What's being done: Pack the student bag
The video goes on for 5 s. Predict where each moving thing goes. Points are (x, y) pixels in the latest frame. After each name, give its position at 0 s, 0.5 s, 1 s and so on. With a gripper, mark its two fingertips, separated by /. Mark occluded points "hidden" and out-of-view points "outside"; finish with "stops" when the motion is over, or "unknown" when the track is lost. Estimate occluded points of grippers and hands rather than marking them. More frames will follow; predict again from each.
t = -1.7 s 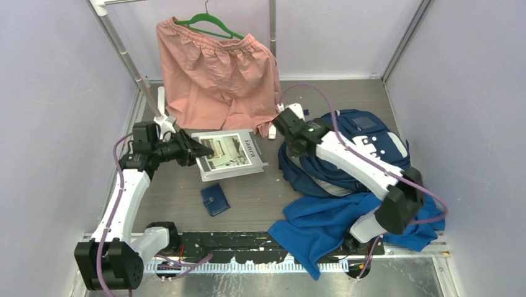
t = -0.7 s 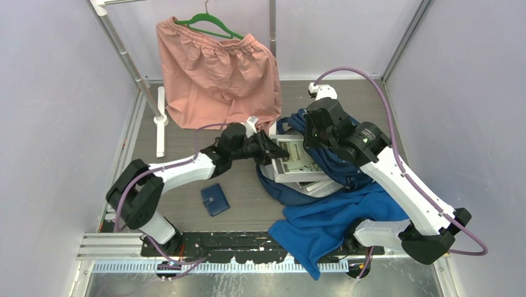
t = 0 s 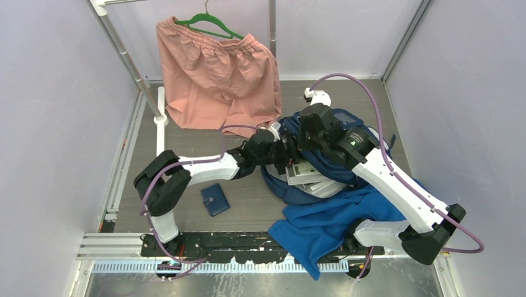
grey book with photo cover: (313, 161) (308, 157) (303, 153) (312, 156) (313, 154) (311, 153) (311, 153) (312, 153) (313, 153) (308, 155) (302, 156)
robot's left gripper: (300, 167)/(312, 158) (292, 171)/(301, 165) (291, 163)/(293, 161) (307, 157)/(309, 154) (301, 175)/(313, 169) (280, 183)/(296, 183) (281, 180)/(297, 180) (266, 167)/(281, 164) (290, 163)/(300, 159) (275, 170)/(288, 168) (231, 161)/(245, 156)
robot's right gripper: (300, 137)/(300, 137) (300, 137)/(300, 137) (300, 137)/(300, 137) (301, 137)/(301, 137) (302, 137)/(302, 137) (302, 138)/(302, 138) (304, 138)/(304, 138) (305, 138)/(305, 138) (305, 138)/(305, 138) (297, 143)/(297, 143) (265, 162)/(280, 158)

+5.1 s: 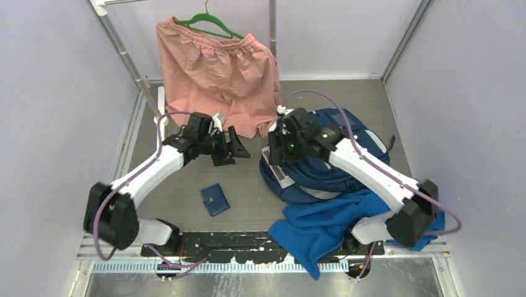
grey book with photo cover: (302, 157) (302, 161) (306, 165) (305, 167) (302, 169) (303, 168) (310, 165) (314, 165) (315, 165) (316, 166) hidden
navy blue backpack: (325, 156) (325, 156) (327, 156) (329, 156) (331, 155) (329, 156) (319, 160) stops
robot's left gripper: (235, 162)/(249, 155) (265, 158)/(277, 153) (273, 163)/(286, 159) (253, 149)/(267, 146) (255, 194)/(266, 192) (266, 189)/(278, 188) (283, 168)/(289, 167) (295, 165)/(305, 163) (283, 174)/(295, 172) (271, 183)/(282, 183) (247, 179)/(256, 179)
robot's right gripper: (271, 162)/(289, 158) (319, 156)/(340, 162) (339, 151)/(355, 163) (280, 154)/(300, 149) (290, 161)/(300, 155) (300, 152)/(301, 151) (301, 146)/(301, 145) (300, 147)/(300, 147) (295, 151)/(295, 151) (293, 151)/(293, 151) (265, 180)/(278, 176)

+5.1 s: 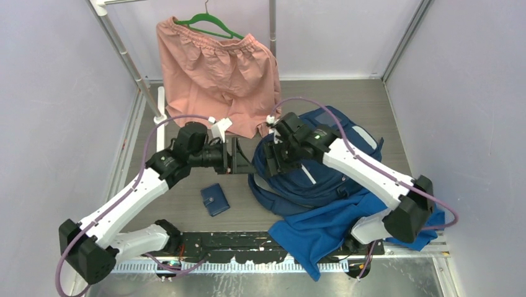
navy blue backpack: (316, 161) (313, 158) (316, 148) (317, 142) (317, 141) (320, 139) (329, 136) stops
robot's left gripper: (245, 170)/(256, 169) (254, 150)/(261, 146) (265, 157)/(265, 157) (286, 173)/(289, 172) (253, 147)/(258, 145) (250, 153)/(257, 152) (264, 137)/(271, 139) (275, 129)/(281, 132) (284, 130)/(286, 131) (281, 135)/(282, 135) (272, 142)/(276, 144)
robot's right gripper: (267, 175)/(281, 171) (329, 159)/(346, 165) (335, 164)/(348, 174) (348, 135)/(360, 146) (303, 146)/(317, 151) (297, 156)/(312, 162) (317, 155)/(331, 162) stops

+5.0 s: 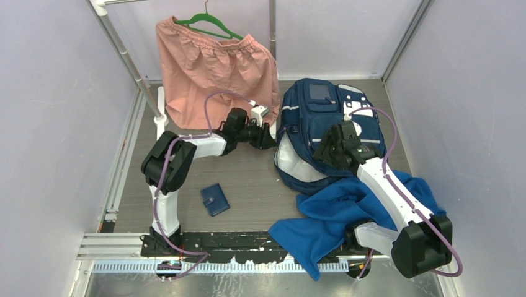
navy blue backpack: (330, 136) (329, 137) (329, 137) (328, 137) (328, 138) (327, 138) (323, 139) (320, 140) (317, 140) (317, 140) (321, 138)
robot's left gripper: (271, 140)/(276, 143) (277, 129)/(281, 130) (285, 130)/(287, 130) (284, 133)/(286, 133) (284, 135)/(284, 135) (278, 143)/(279, 143) (279, 154)/(279, 154) (283, 172)/(283, 173) (268, 172)/(275, 176) (269, 168)/(279, 168) (283, 158)/(290, 158)
robot's right gripper: (315, 156)/(329, 163) (315, 156)/(329, 163) (315, 156)/(329, 163) (315, 156)/(328, 163) (315, 156)/(328, 163) (313, 157)/(327, 164) (311, 149)/(330, 156) (300, 145)/(321, 149) (323, 151)/(344, 157) (323, 172)/(328, 174) (316, 173)/(323, 176)

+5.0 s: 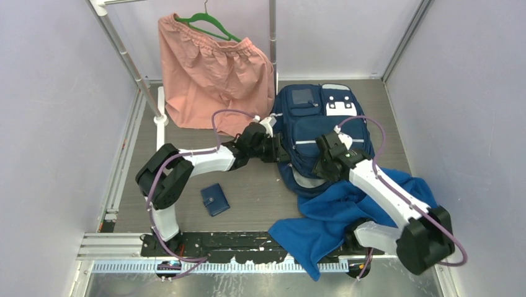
navy blue backpack: (322, 138) (324, 131) (325, 124) stops
robot's left gripper: (283, 157)/(290, 157) (279, 139)/(286, 138) (277, 137)/(285, 133) (280, 139)/(286, 133) (281, 139)/(288, 130) (281, 134)/(288, 123) (286, 129)/(289, 124) (287, 129)/(287, 129) (296, 144)/(296, 144) (298, 150)/(299, 150) (299, 151)/(300, 151)
robot's right gripper: (316, 173)/(323, 176) (320, 154)/(326, 157) (309, 151)/(319, 154) (312, 158)/(323, 162) (312, 158)/(324, 162) (312, 159)/(323, 163) (312, 158)/(323, 162) (311, 158)/(323, 162) (298, 168)/(306, 171) (302, 168)/(311, 173) (303, 165)/(310, 169)

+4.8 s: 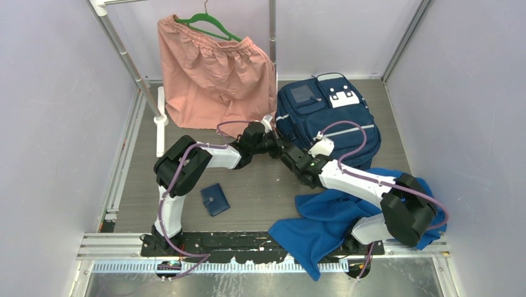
robot's left gripper: (299, 151)/(300, 150) (299, 151)/(299, 151) (294, 148)/(294, 148) (279, 133)/(279, 133) (268, 148)/(278, 144) (278, 152)/(284, 153) (281, 154)/(287, 156) (286, 159)/(290, 161) (287, 155)/(289, 156) (285, 158)/(286, 158) (294, 174)/(298, 178)
robot's right gripper: (301, 167)/(309, 171) (308, 166)/(308, 166) (305, 171)/(305, 171) (307, 179)/(307, 179) (304, 160)/(314, 164) (311, 154)/(323, 158) (312, 155)/(324, 159) (311, 155)/(324, 159) (312, 156)/(324, 161) (312, 157)/(324, 162) (310, 159)/(322, 164)

